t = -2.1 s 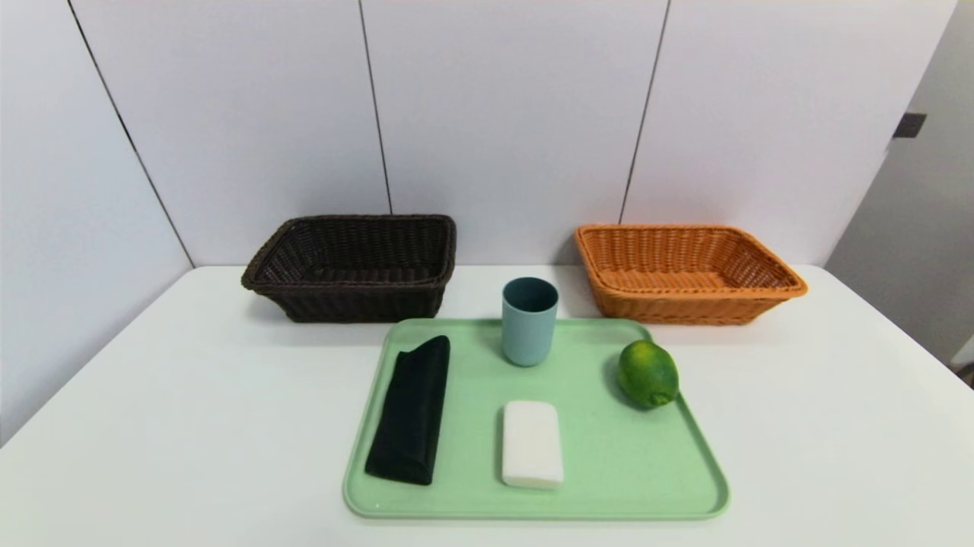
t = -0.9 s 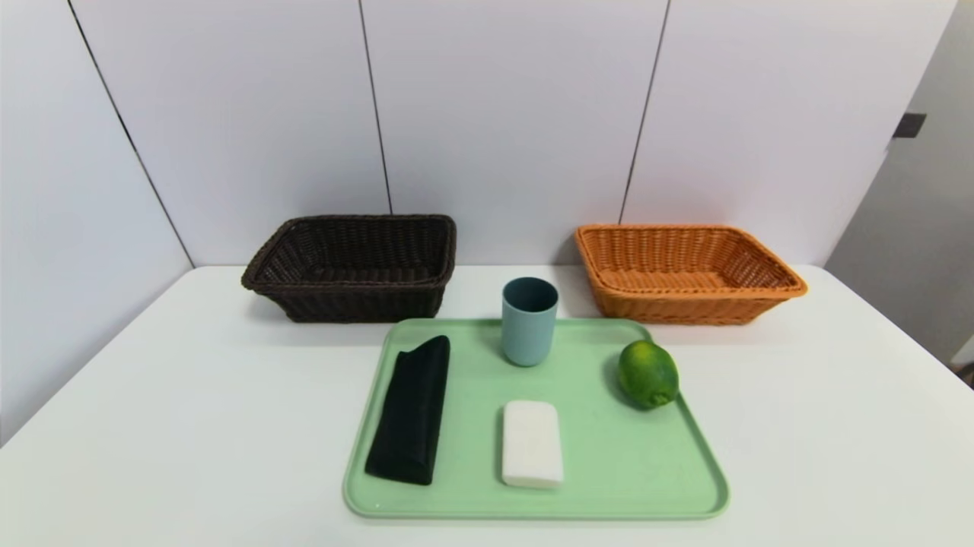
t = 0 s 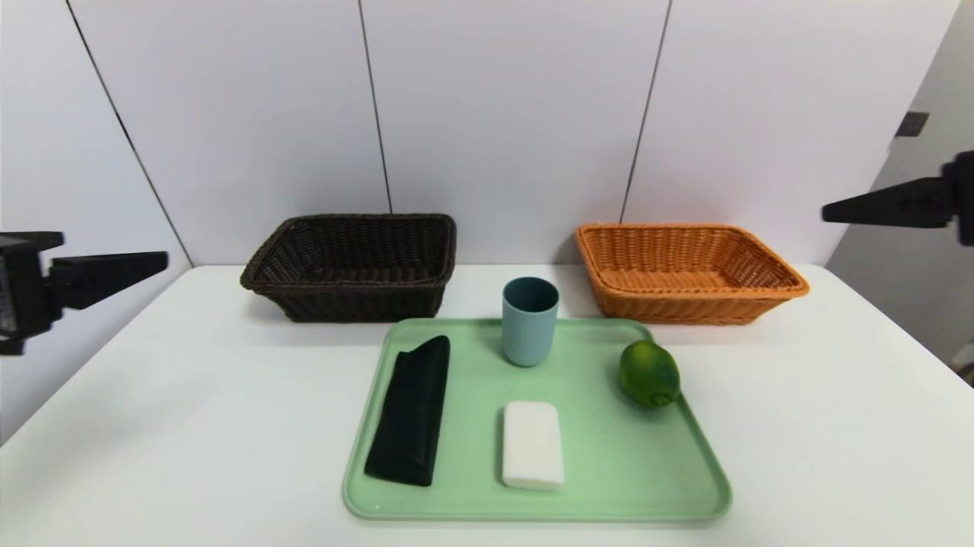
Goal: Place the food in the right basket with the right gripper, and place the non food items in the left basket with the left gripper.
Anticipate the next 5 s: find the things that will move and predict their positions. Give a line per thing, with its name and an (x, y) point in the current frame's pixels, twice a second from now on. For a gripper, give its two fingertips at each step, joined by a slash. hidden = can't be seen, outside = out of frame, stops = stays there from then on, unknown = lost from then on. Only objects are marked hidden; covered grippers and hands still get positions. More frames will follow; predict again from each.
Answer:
green lime: (647, 374) (647, 374) (647, 374) (647, 374) (647, 374) (647, 374) (647, 374) (646, 372) (639, 338) (659, 261) (690, 212)
robot's left gripper: (76, 244)/(172, 258) (241, 272)/(317, 278) (284, 288)/(356, 293) (289, 289)/(360, 294) (291, 285)/(362, 289) (290, 288)/(362, 289) (291, 288)/(363, 289) (291, 286)/(363, 287) (288, 287)/(360, 288) (282, 289)/(355, 290) (279, 283)/(352, 283)
robot's right gripper: (820, 219)/(912, 211) (671, 290)/(753, 289) (632, 341)/(715, 341) (620, 361)/(700, 361) (613, 364)/(690, 363) (609, 369)/(686, 367) (618, 373)/(676, 371) (624, 374)/(668, 372) (614, 341)/(658, 341) (633, 233)/(678, 237) (682, 202)/(723, 209)

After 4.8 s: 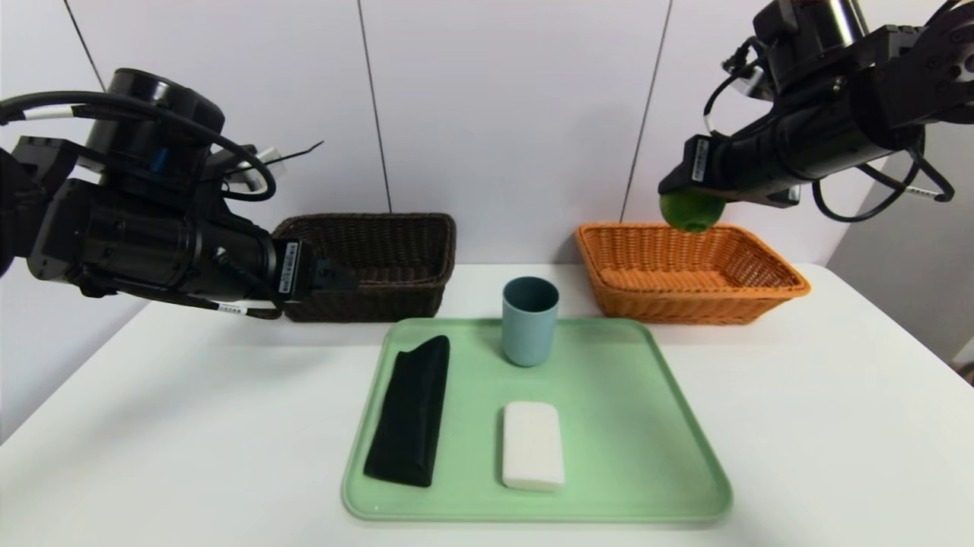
green lime: (691, 204) (688, 225) (685, 246) (682, 266) stops
robot's left gripper: (280, 284)/(353, 285) (278, 286)/(352, 287) (278, 286)/(352, 287) (280, 285)/(354, 285) (278, 276)/(352, 275) (259, 287)/(338, 287) (250, 289)/(331, 290) (251, 290)/(332, 291) stops
robot's right gripper: (672, 192)/(715, 200) (678, 225)/(715, 232) (670, 254)/(704, 261) (665, 257)/(711, 265) (667, 234)/(725, 242) (652, 201)/(724, 208) (648, 284)/(729, 278) (596, 360)/(670, 342) (559, 357)/(629, 341) (540, 375)/(609, 356) (519, 366)/(585, 342)

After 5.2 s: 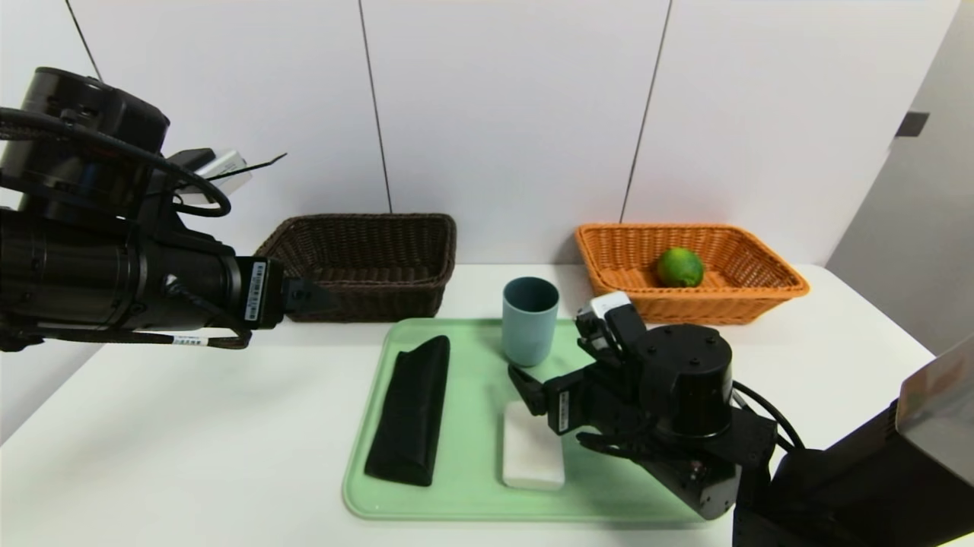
blue cup: (528, 321) (528, 321) (528, 321) (528, 321) (528, 321) (529, 320) (531, 308) (523, 268) (499, 204) (455, 179) (428, 201)
robot's left gripper: (252, 298)/(333, 300) (254, 298)/(335, 300) (257, 299)/(337, 301) (261, 300)/(340, 303) (264, 303)/(343, 306) (269, 304)/(348, 308) (269, 307)/(348, 310) (263, 317)/(343, 320) (257, 340)/(338, 347) (254, 347)/(337, 356) (251, 360)/(334, 371)
robot's right gripper: (517, 370)/(583, 345) (514, 361)/(579, 337) (515, 340)/(579, 320) (509, 330)/(571, 312) (504, 329)/(565, 312) (501, 327)/(561, 310) (509, 321)/(548, 310) (495, 276)/(537, 267) (474, 202)/(519, 196) (424, 183)/(469, 177) (402, 204)/(444, 197)

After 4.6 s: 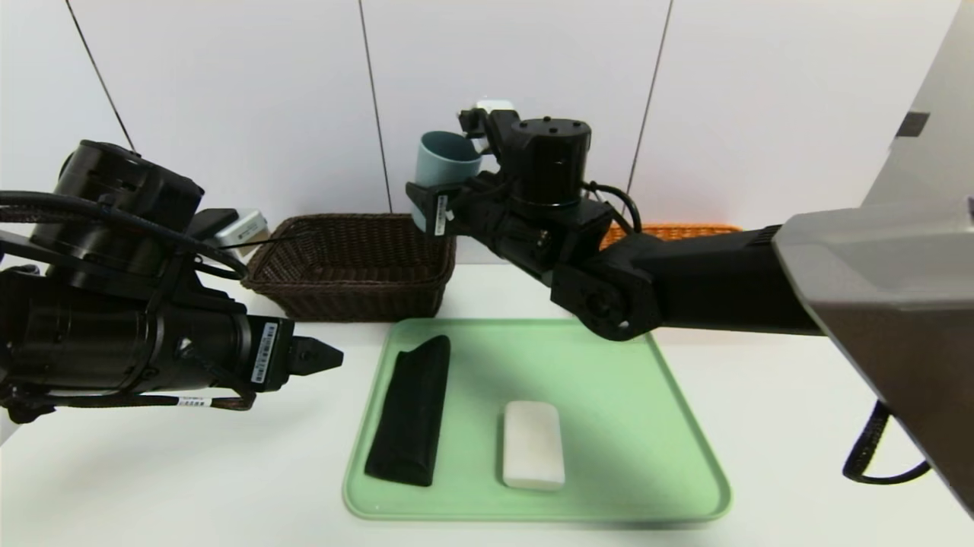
blue cup: (444, 181) (424, 206) (418, 237) (410, 265) (390, 260) (402, 261) stops
robot's left gripper: (254, 347)/(337, 356) (249, 366)/(332, 376) (248, 366)/(331, 377) (249, 366)/(332, 377) (245, 360)/(329, 370) (231, 324)/(319, 329) (229, 319)/(319, 326) (246, 334)/(337, 349) (282, 325)/(378, 334) (333, 356)/(430, 362) (361, 381)/(452, 386)
robot's right gripper: (417, 186)/(461, 180) (400, 211)/(441, 204) (393, 243)/(432, 234) (390, 254)/(436, 242) (382, 232)/(438, 220) (390, 175)/(457, 162) (441, 124)/(525, 110) (625, 244)/(711, 218) (746, 359)/(843, 329) (793, 376)/(896, 347) (783, 376)/(885, 347)

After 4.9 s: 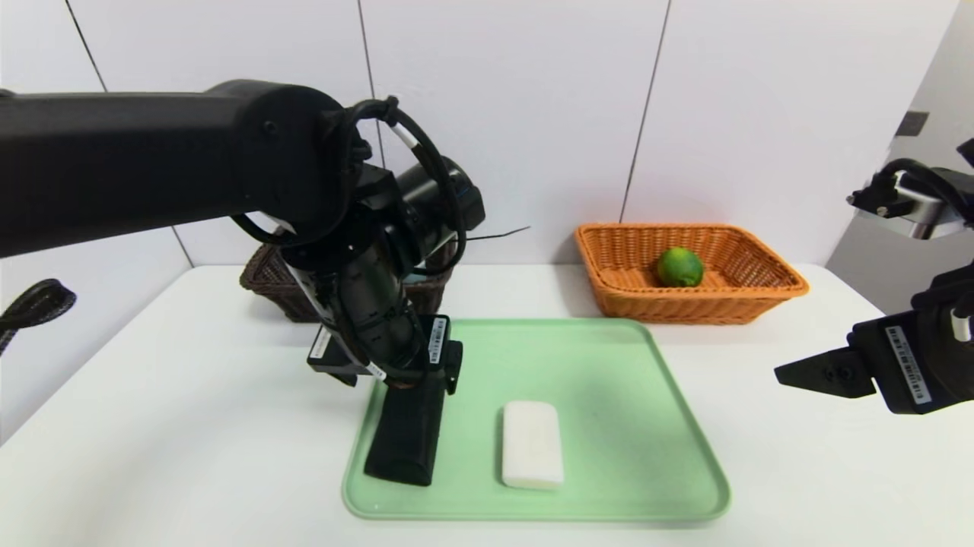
black glasses case: (409, 412) (409, 412) (409, 412) (409, 412) (409, 412) (410, 412) (415, 411) (419, 411) (424, 401) (429, 385) (435, 368)
robot's left gripper: (357, 379)/(449, 385) (375, 397)/(463, 401) (378, 404)/(463, 409) (378, 408)/(462, 414) (377, 409)/(459, 414) (381, 402)/(461, 406) (384, 406)/(462, 411) (387, 409)/(461, 413) (408, 410)/(440, 412) (414, 406)/(440, 407) (419, 376)/(447, 378)
robot's right gripper: (785, 377)/(887, 347) (773, 379)/(873, 349) (770, 380)/(871, 350) (773, 383)/(874, 354) (774, 384)/(875, 354) (776, 383)/(877, 354) (780, 389)/(881, 358) (792, 412)/(893, 378) (800, 414)/(902, 380) (806, 420)/(908, 386) (808, 421)/(910, 387)

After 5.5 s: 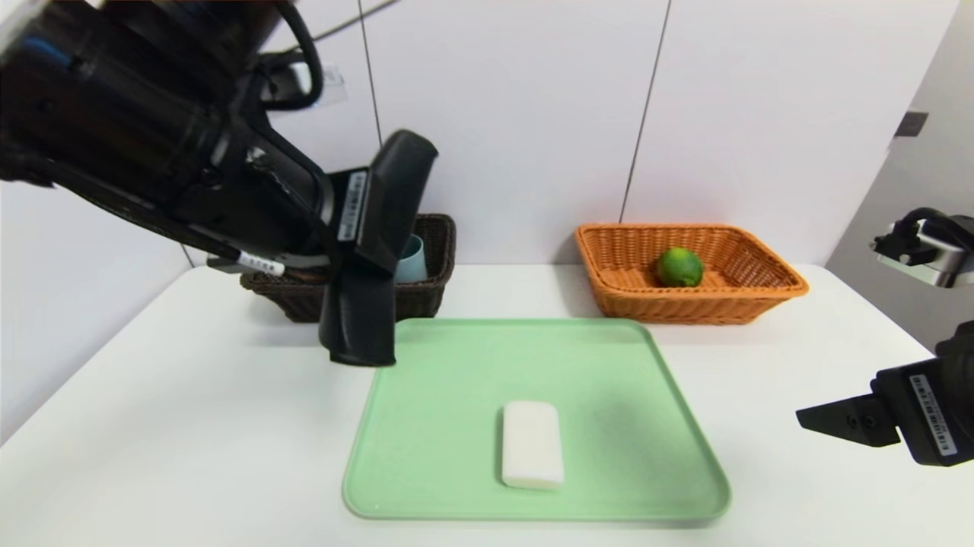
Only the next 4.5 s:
black glasses case: (373, 249) (311, 155) (311, 167) (317, 196) (317, 221) (317, 223) (317, 228) (320, 239) stops
robot's left gripper: (361, 271)/(391, 268) (295, 175)/(322, 170) (300, 184)/(322, 180) (305, 204)/(324, 202) (311, 231)/(328, 228) (307, 232)/(324, 229) (308, 236)/(325, 234) (297, 240)/(340, 233) (273, 184)/(337, 179) (301, 137)/(390, 136)
robot's right gripper: (806, 419)/(911, 391) (776, 365)/(878, 350) (742, 300)/(837, 296) (762, 307)/(858, 303) (764, 307)/(860, 301) (768, 318)/(863, 310) (772, 322)/(868, 314) (780, 328)/(876, 319) (788, 331)/(885, 323) (796, 330)/(893, 322)

